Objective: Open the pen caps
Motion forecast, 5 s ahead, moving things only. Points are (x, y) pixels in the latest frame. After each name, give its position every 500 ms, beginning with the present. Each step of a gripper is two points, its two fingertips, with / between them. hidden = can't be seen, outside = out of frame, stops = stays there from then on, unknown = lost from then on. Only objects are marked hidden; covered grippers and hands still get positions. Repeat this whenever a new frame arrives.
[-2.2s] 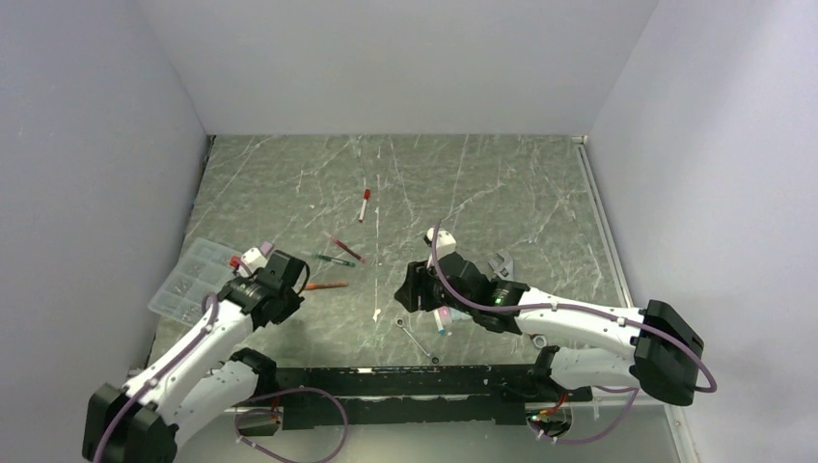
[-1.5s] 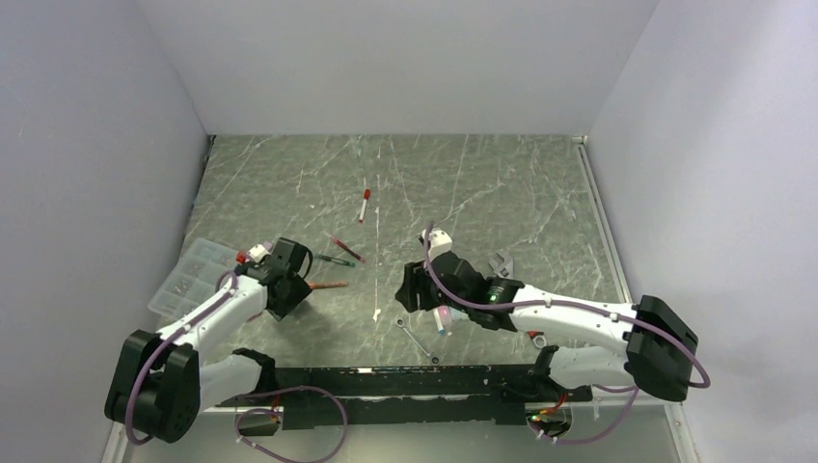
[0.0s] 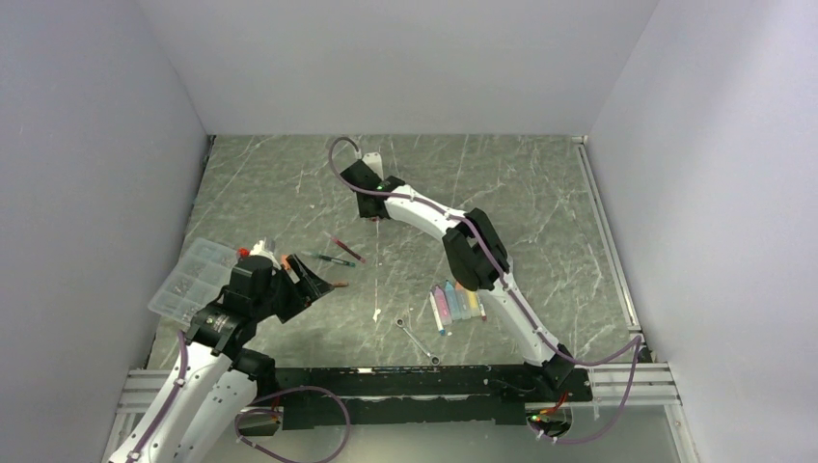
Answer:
white marker body: hidden hidden (415, 270) (414, 269) (410, 272) (409, 273) (408, 273) (404, 274) (401, 277) stops
robot's left gripper: (310, 302)/(331, 286) (311, 298)/(331, 284) (349, 246)/(361, 240) (400, 246)/(408, 249) (409, 243)/(414, 246) (410, 246)/(415, 250) (411, 250)/(416, 253) (412, 248)/(414, 251) (411, 249)/(411, 250) (410, 255)/(411, 256) (409, 256)/(410, 257)
robot's right gripper: (370, 212)/(377, 211) (396, 236)/(397, 235) (406, 261)/(406, 261) (415, 272)/(416, 272) (410, 274)/(410, 274) (409, 274)/(409, 273) (408, 274)/(409, 274) (404, 276)/(405, 276) (403, 278)/(403, 278) (395, 275)/(402, 270) (391, 275)/(393, 273)

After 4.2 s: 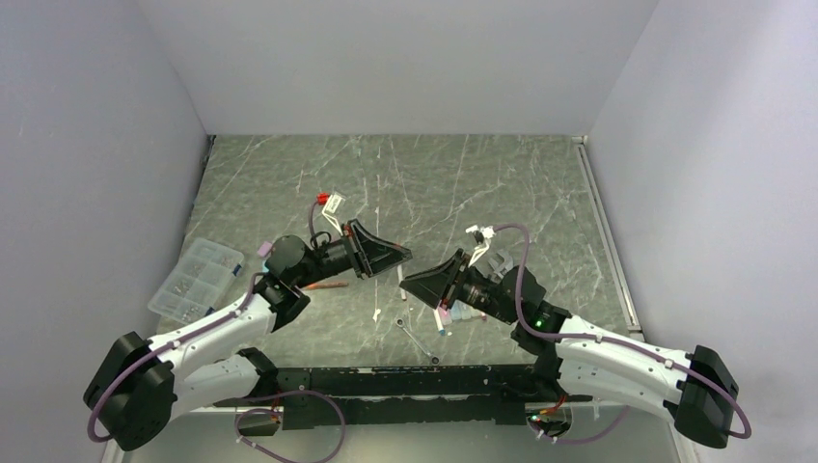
white marker body: (400, 279) (400, 281) (403, 282) (406, 284) (406, 285) (406, 283) (407, 274) (413, 274) (418, 275) (415, 278) (411, 269)
robot's left gripper: (410, 252)/(411, 253) (410, 256)/(411, 257) (410, 256)/(412, 258) (410, 254)/(412, 257) (412, 261)/(413, 263) (411, 261)/(412, 262) (405, 244)/(405, 245) (402, 239)/(403, 240) (380, 207)/(381, 207) (369, 189)/(379, 188) (394, 233)/(399, 240)
robot's right gripper: (401, 281)/(405, 277) (390, 273)/(395, 270) (392, 275)/(393, 275) (395, 277)/(396, 277) (397, 278)/(398, 277) (398, 278)/(398, 278) (397, 266)/(398, 266) (403, 260)/(403, 260) (410, 265)/(411, 264) (414, 268)/(415, 267) (401, 261)/(402, 261)

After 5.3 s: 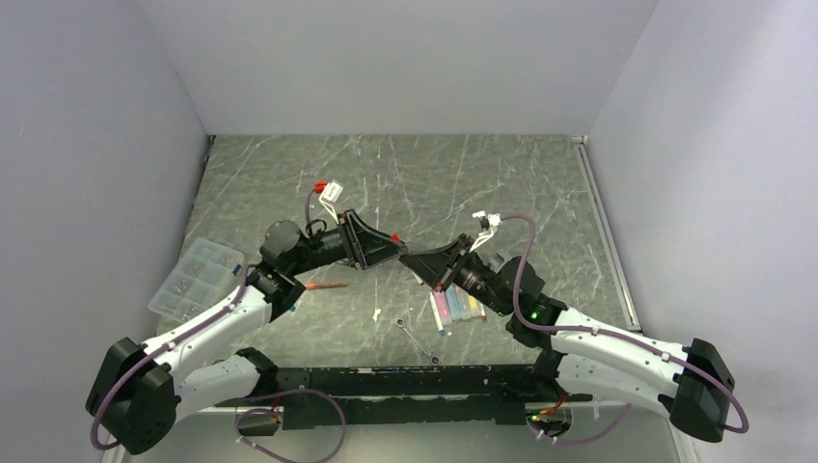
white marker body: (410, 263) (409, 262) (408, 262) (409, 269) (410, 276) (409, 273) (409, 261) (413, 266) (427, 290) hidden (424, 308)
robot's left gripper: (405, 244)/(407, 247) (407, 244)/(410, 248) (407, 240)/(407, 241) (412, 246)/(412, 247) (415, 253)/(415, 254) (414, 247)/(415, 248) (406, 231)/(407, 231) (405, 228)/(406, 228) (344, 143)/(346, 142) (354, 230)/(356, 229) (348, 260)/(349, 259)
robot's right gripper: (401, 256)/(402, 256) (401, 256)/(402, 255) (400, 256)/(401, 255) (394, 270)/(399, 265) (401, 272)/(401, 270) (400, 267)/(401, 267) (402, 254)/(403, 254) (405, 254)/(406, 253) (421, 284)/(422, 283) (430, 292)/(431, 292) (423, 306)/(426, 305)

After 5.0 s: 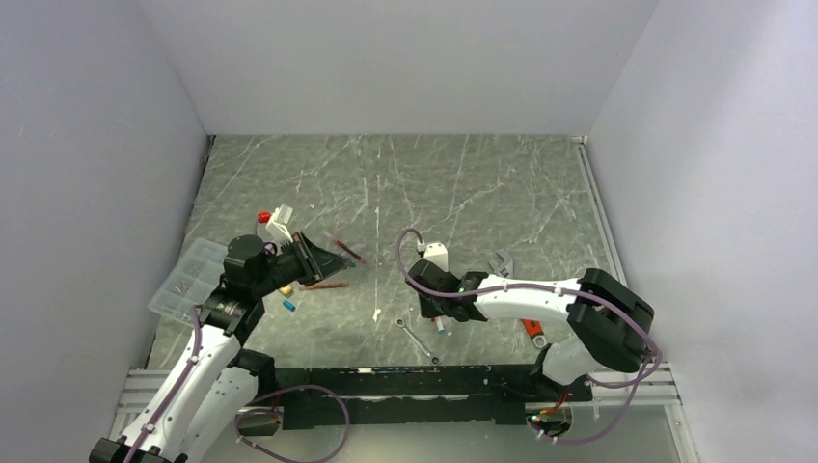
orange pen: (326, 285) (326, 285) (326, 285) (326, 285) (326, 285) (326, 285) (326, 285) (326, 285) (327, 285) (337, 290) (366, 320)
clear pen cap: (307, 288) hidden hidden hidden hidden (307, 288) (307, 288) (307, 288) (308, 286) (319, 282) (349, 310)
robot's left gripper: (348, 260)/(349, 260) (348, 262)/(349, 261) (346, 270)/(347, 269) (337, 279)/(339, 278) (312, 286)/(314, 284) (281, 305)/(286, 299) (276, 302)/(293, 286) (284, 302)/(303, 280) (273, 311)/(291, 287) (273, 310)/(290, 287) (293, 299)/(310, 279)
robot's right gripper: (423, 306)/(427, 305) (417, 306)/(429, 304) (406, 307)/(411, 306) (419, 310)/(424, 309) (400, 302)/(417, 298) (385, 295)/(402, 289) (376, 291)/(394, 284) (339, 288)/(352, 275) (335, 287)/(343, 277) (345, 298)/(347, 295) (375, 331)/(383, 321)

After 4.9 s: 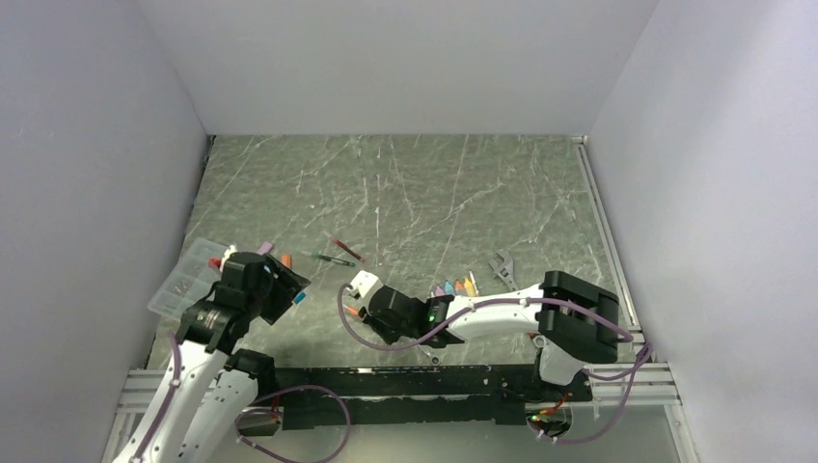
orange pen: (366, 320) hidden hidden hidden hidden (391, 277) stops
clear pen cap: (349, 310) hidden hidden hidden hidden (384, 255) stops
robot's left gripper: (290, 301)/(307, 281) (299, 294)/(315, 275) (299, 296)/(316, 278) (303, 277)/(321, 260) (346, 231)/(359, 223) (382, 243)/(388, 246) (393, 250)/(395, 252) stops
robot's right gripper: (374, 328)/(378, 323) (373, 331)/(383, 318) (367, 319)/(368, 317) (370, 295)/(370, 294) (402, 284)/(403, 283) (388, 274)/(389, 273) (387, 274)/(388, 274) (392, 270)/(392, 269) (393, 271)/(393, 271) (390, 278)/(399, 271) (386, 278)/(390, 274)

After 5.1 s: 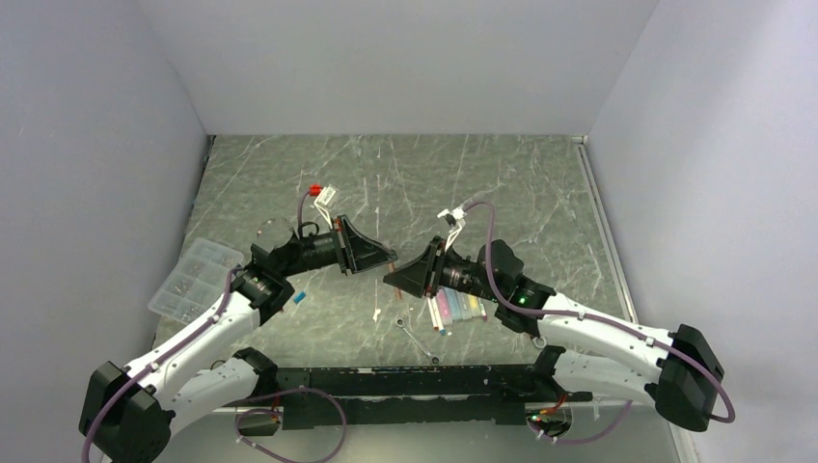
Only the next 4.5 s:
orange pen: (394, 275) (398, 268) (410, 265) (426, 277) (436, 293) hidden hidden hidden (418, 310) (426, 310)
robot's left gripper: (396, 254)/(396, 254) (394, 251)/(394, 251) (398, 228)/(398, 228) (348, 161)/(349, 161) (346, 261)/(346, 261) (343, 275)/(344, 275) (343, 278)/(343, 278) (343, 280)/(343, 280) (331, 288)/(331, 288) (319, 293)/(320, 292)
robot's right gripper: (384, 277)/(388, 274) (385, 273)/(386, 272) (399, 254)/(400, 253) (423, 271)/(425, 271) (435, 294)/(437, 294) (416, 303)/(418, 303) (417, 306)/(422, 305) (412, 303)/(421, 302) (406, 305)/(411, 304) (418, 306)/(422, 305)

